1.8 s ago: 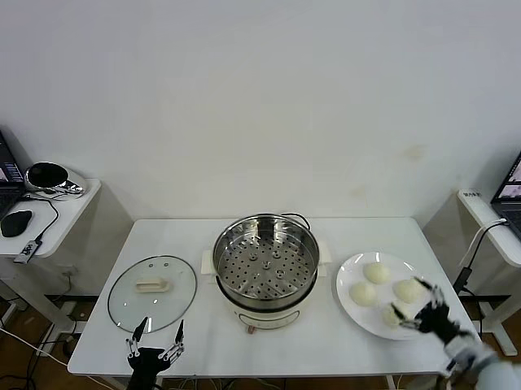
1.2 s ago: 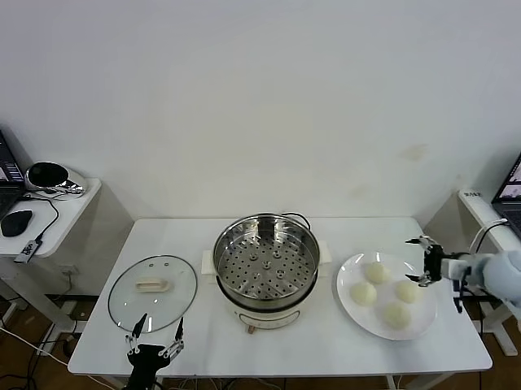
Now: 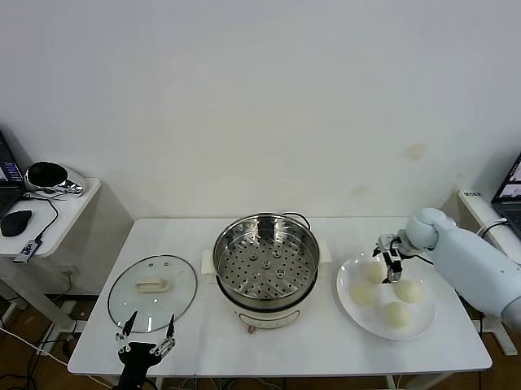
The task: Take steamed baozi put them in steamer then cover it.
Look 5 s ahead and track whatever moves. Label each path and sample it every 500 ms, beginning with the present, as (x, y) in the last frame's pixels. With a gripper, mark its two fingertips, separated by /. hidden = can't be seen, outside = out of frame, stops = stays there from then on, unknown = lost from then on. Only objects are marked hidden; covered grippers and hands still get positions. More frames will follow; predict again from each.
white baozi: (376, 273) (376, 272) (377, 266) (346, 237) (306, 204) (263, 227) (261, 235) stops
robot's left gripper: (138, 309)/(175, 313) (137, 310)/(173, 313) (137, 307)/(174, 312) (136, 302)/(173, 307) (128, 301)/(166, 305) (121, 302)/(158, 305) (119, 300)/(157, 302) stops
robot's right gripper: (374, 258)/(381, 282) (374, 263)/(380, 281) (376, 254)/(381, 270) (353, 205)/(359, 223) (281, 202)/(293, 219) (254, 226)/(271, 236) (251, 236)/(269, 243) (249, 230)/(276, 239) (287, 209)/(311, 230) (361, 231)/(375, 260) (379, 267)/(391, 297)

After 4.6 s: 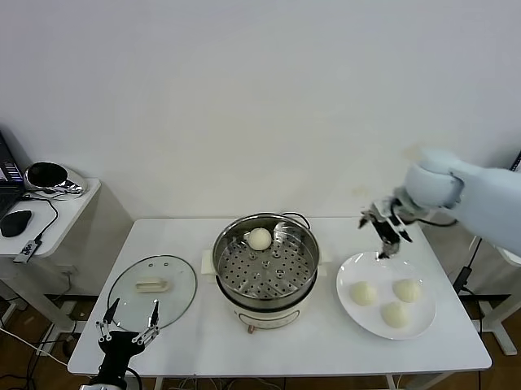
white baozi: (363, 293) (363, 293) (363, 293) (363, 293) (357, 286) (337, 260) (316, 233) (269, 235) (245, 255) (239, 261) (237, 262)
robot's left gripper: (121, 296)/(159, 300) (118, 299)/(156, 302) (114, 299)/(153, 302) (113, 298)/(151, 301) (112, 299)/(151, 302) (116, 297)/(155, 300) (115, 294)/(153, 297) (109, 292)/(148, 294) stops
robot's right gripper: (368, 239)/(382, 269) (379, 271)/(391, 301) (368, 277)/(378, 305) (357, 278)/(366, 305) (358, 282)/(364, 301) (366, 255)/(371, 275) (321, 213)/(325, 235) (263, 230)/(265, 252) (242, 249)/(244, 269) (235, 247)/(236, 273) (263, 228)/(269, 258)

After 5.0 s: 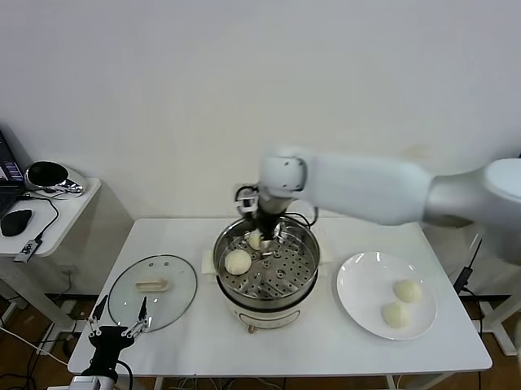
white baozi: (396, 314) (396, 314) (396, 314) (396, 314) (396, 314) (396, 312) (393, 288) (357, 244) (304, 237) (272, 256) (270, 272)
robot's left gripper: (109, 293)/(147, 295) (114, 293)/(152, 296) (113, 294)/(151, 297) (110, 296)/(148, 299) (106, 297)/(145, 299) (107, 298)/(145, 300) (107, 295)/(145, 297) (107, 294)/(146, 296) (98, 296)/(138, 297) (94, 296)/(134, 296) (92, 297)/(132, 297)
robot's right gripper: (263, 228)/(269, 258) (344, 237)/(356, 268) (391, 274)/(404, 305) (398, 292)/(411, 323) (392, 298)/(404, 327) (392, 303)/(400, 325) (391, 282)/(398, 302) (352, 222)/(361, 243) (284, 228)/(299, 247) (254, 259)/(275, 272) (255, 276)/(277, 284)

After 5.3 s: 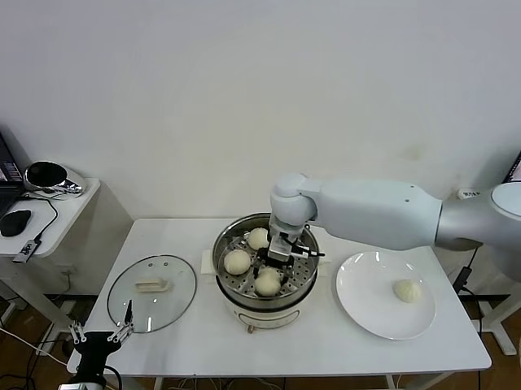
white baozi: (408, 291) (408, 291) (408, 291) (408, 291) (408, 291) (408, 291) (408, 290) (406, 280) (382, 249) (316, 228) (283, 243)
robot's left gripper: (92, 298)/(132, 298) (92, 297)/(132, 297) (96, 291)/(135, 292) (102, 289)/(141, 292) (100, 291)/(139, 294) (96, 293)/(135, 295) (96, 294)/(135, 296) (95, 293)/(134, 295) (99, 289)/(138, 291) (98, 289)/(137, 291) (95, 289)/(135, 291)
robot's right gripper: (256, 281)/(280, 289) (254, 270)/(287, 280) (295, 234)/(322, 257) (373, 235)/(387, 265) (411, 261)/(420, 291) (409, 273)/(416, 301) (404, 277)/(410, 302) (406, 274)/(411, 295) (380, 234)/(385, 256) (310, 214)/(313, 237) (283, 236)/(284, 259)

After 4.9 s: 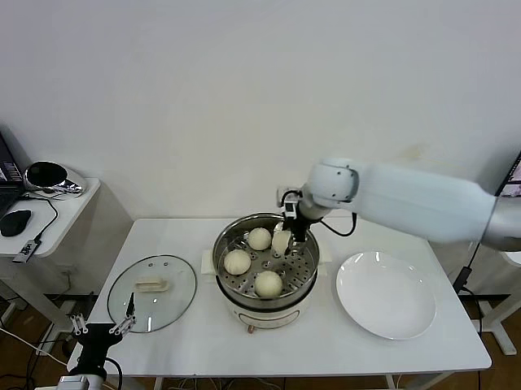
white baozi: (283, 242) (284, 247) (285, 252) stops
robot's left gripper: (95, 289)/(135, 290) (97, 288)/(136, 290) (96, 288)/(136, 289) (97, 288)/(136, 289) (99, 290)/(138, 291) (106, 294)/(145, 295) (103, 292)/(142, 297) (116, 288)/(139, 305) (135, 272)/(145, 291) (144, 258)/(151, 278) (145, 254)/(151, 272)
robot's right gripper: (284, 232)/(285, 254) (286, 245)/(286, 267) (285, 242)/(285, 263) (287, 235)/(287, 263) (289, 227)/(284, 257) (306, 206)/(286, 234) (380, 232)/(348, 246) (446, 271)/(407, 272) (470, 297)/(429, 293) (481, 307)/(438, 302) (480, 311)/(438, 306)

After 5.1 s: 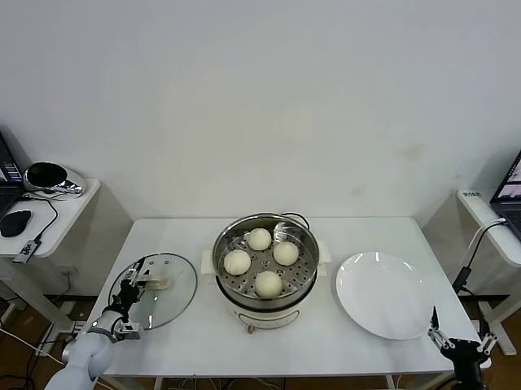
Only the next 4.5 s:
glass lid with cream handle: (152, 292) (146, 289) (135, 286) (118, 268) (178, 246) (215, 250) (251, 253) (266, 255) stops
robot's left gripper: (146, 255)/(151, 271) (148, 263)/(149, 266) (135, 258)/(136, 259) (107, 239)/(108, 241) (162, 213)/(163, 215) (223, 210)/(223, 213) (256, 216)/(257, 219) (265, 221)/(266, 223) stops
robot's right gripper: (479, 312)/(437, 306) (476, 313)/(434, 308) (471, 311)/(429, 307) (454, 309)/(414, 307) (444, 308)/(405, 306) (448, 307)/(408, 304) (450, 310)/(411, 307) (448, 312)/(408, 309) (446, 312)/(407, 310) (443, 312)/(404, 311)

